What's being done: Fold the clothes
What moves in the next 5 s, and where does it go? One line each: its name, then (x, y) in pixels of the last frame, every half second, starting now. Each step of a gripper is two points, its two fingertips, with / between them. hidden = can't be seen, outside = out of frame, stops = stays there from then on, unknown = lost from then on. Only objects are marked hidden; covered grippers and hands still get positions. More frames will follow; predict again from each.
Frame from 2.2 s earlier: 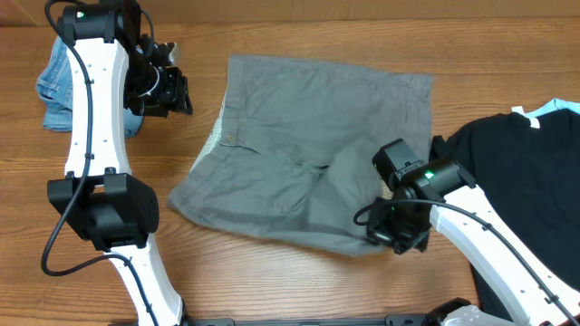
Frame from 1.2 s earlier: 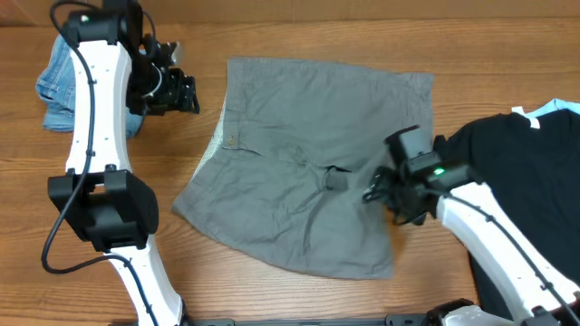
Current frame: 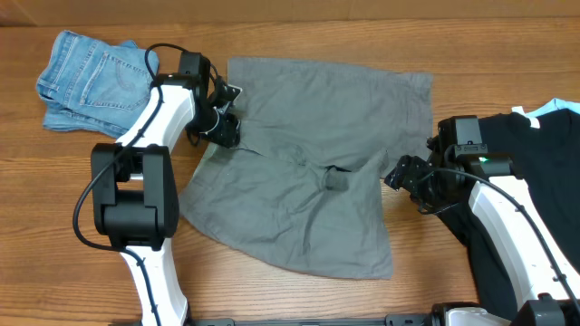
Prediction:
grey shorts: (310, 164) (289, 161) (268, 159) (264, 158) (264, 158) (264, 158) (264, 158) (264, 158) (265, 159) (272, 159) (277, 157)
robot's left gripper: (220, 134)/(237, 140) (224, 143)/(224, 143) (176, 130)/(176, 130) (180, 130)/(183, 130) (181, 130)/(184, 130) (181, 130)/(184, 130) (181, 130)/(184, 130) (181, 130)/(184, 130) (181, 130)/(184, 130) (180, 130)/(184, 130) (176, 130)/(189, 130)
robot's right gripper: (385, 182)/(411, 197) (386, 182)/(411, 197) (377, 179)/(402, 192) (335, 167)/(351, 179) (322, 179)/(322, 179) (366, 155)/(369, 156) (330, 153)/(353, 160) (316, 150)/(333, 156) (333, 168)/(333, 168) (382, 143)/(382, 143) (389, 164)/(422, 174)

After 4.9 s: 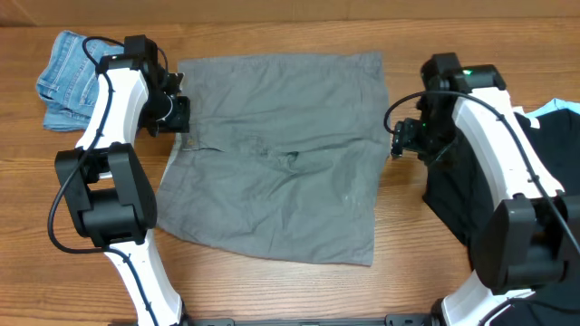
grey shorts: (277, 157) (277, 157) (277, 157) (280, 157) (291, 159) (293, 161) (295, 162) (288, 159) (275, 155) stops
robot's left gripper: (176, 130)/(188, 130) (175, 130)/(190, 130) (177, 130)/(192, 129) (177, 130)/(193, 129) (177, 130)/(193, 129) (178, 130)/(198, 129) (216, 95)/(216, 95) (194, 107)/(194, 107) (167, 89)/(183, 90) (126, 62)/(153, 65) (122, 161)/(151, 157)
robot's right gripper: (393, 159)/(427, 167) (364, 229)/(393, 242) (364, 249)/(383, 265) (361, 256)/(365, 261) (399, 258)/(399, 258) (385, 224)/(405, 237) (362, 193)/(378, 203) (360, 184)/(375, 194) (369, 190)/(391, 203) (377, 215)/(402, 231) (377, 223)/(404, 240)

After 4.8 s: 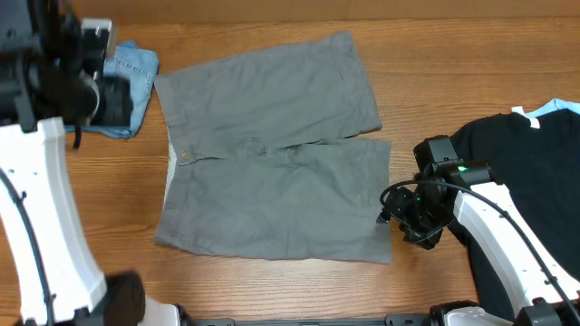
robot's left gripper: (103, 116)/(133, 115) (138, 211)/(163, 201) (158, 250)/(167, 240) (161, 248)/(173, 236) (160, 249)/(176, 231) (153, 257)/(168, 240) (149, 255)/(165, 238) (152, 248)/(163, 236) (160, 247)/(164, 243) (161, 245)/(161, 245) (153, 236)/(153, 236)
robot's right gripper: (377, 222)/(404, 239) (378, 226)/(405, 243) (377, 226)/(406, 243) (377, 226)/(406, 243) (377, 227)/(406, 244) (377, 227)/(407, 245) (378, 228)/(407, 246) (379, 229)/(408, 246) (379, 229)/(409, 246) (378, 226)/(410, 245) (373, 262)/(394, 278)

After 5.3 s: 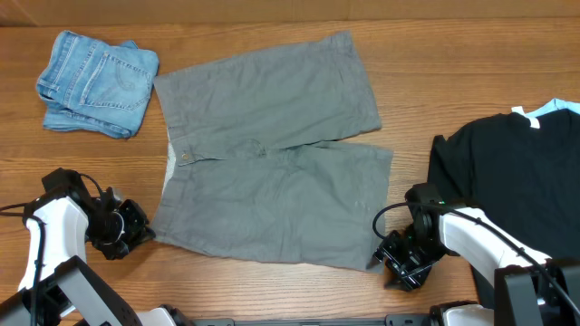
grey shorts: (275, 157) (275, 157) (275, 157) (275, 156) (275, 149) (280, 151) (287, 153) (289, 144) (285, 139) (286, 131) (284, 131)
robot's left gripper: (153, 236)/(153, 236) (153, 236)/(153, 236) (153, 236)/(153, 236) (153, 237)/(154, 236) (157, 239)/(157, 239) (162, 236)/(162, 235) (161, 238)/(161, 238) (145, 211)/(145, 211) (152, 166)/(153, 166) (155, 151)/(155, 150) (131, 164)/(161, 143)
robot's right gripper: (368, 269)/(384, 285) (368, 267)/(379, 278) (373, 269)/(380, 277) (381, 270)/(381, 270) (393, 244)/(393, 244) (420, 220)/(420, 221) (446, 198)/(446, 198) (411, 114)/(412, 115) (385, 75)/(385, 75) (376, 46)/(376, 46) (363, 64)/(398, 82)

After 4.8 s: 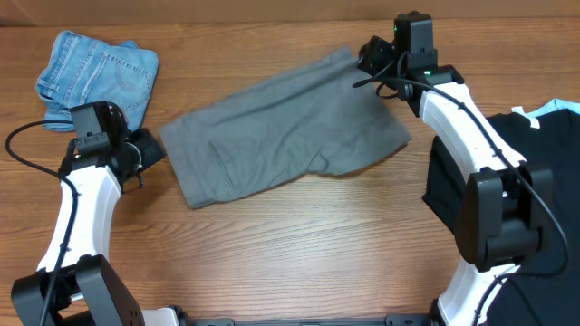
grey shorts: (284, 131) (284, 131) (284, 131) (283, 131) (282, 131) (282, 131) (280, 134) (301, 153) (306, 158) (303, 158) (288, 154)
robot's left gripper: (138, 159)/(159, 144) (146, 183)/(175, 163) (168, 191)/(191, 177) (183, 182)/(183, 182) (132, 192)/(133, 192) (160, 167)/(182, 157) (168, 167)/(194, 157) (169, 170)/(198, 160) (213, 157)/(213, 157) (220, 170)/(220, 170) (199, 165)/(199, 165)
robot's right gripper: (361, 51)/(384, 64) (397, 101)/(430, 119) (391, 135)/(412, 147) (385, 138)/(398, 145) (384, 154)/(405, 164) (382, 138)/(400, 150) (381, 146)/(381, 147) (407, 197)/(408, 198) (409, 185)/(421, 193) (408, 188)/(412, 191) (407, 192)/(415, 198)

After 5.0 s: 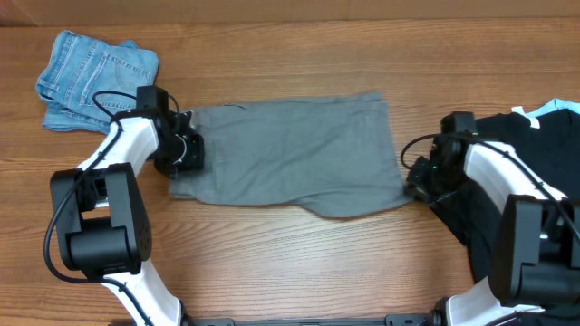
grey shorts: (288, 154) (281, 154) (284, 158) (286, 164) (286, 164) (286, 164) (290, 164) (282, 172) (227, 174) (234, 177) (245, 183)
robot's left gripper: (199, 165)/(199, 165) (190, 164)/(195, 163) (193, 168)/(200, 167) (168, 154)/(191, 147) (139, 165)/(171, 150) (169, 168)/(189, 154) (188, 157)/(198, 150) (190, 167)/(191, 167) (131, 123)/(131, 123) (206, 116)/(206, 116) (240, 151)/(252, 153)
robot's right gripper: (407, 192)/(415, 198) (379, 152)/(389, 157) (370, 194)/(380, 200) (383, 180)/(394, 185) (334, 164)/(340, 165) (322, 183)/(327, 185) (321, 182)/(326, 185) (321, 184)/(323, 186) (339, 180)/(341, 182) (350, 182)/(352, 184) (351, 183)/(354, 185)

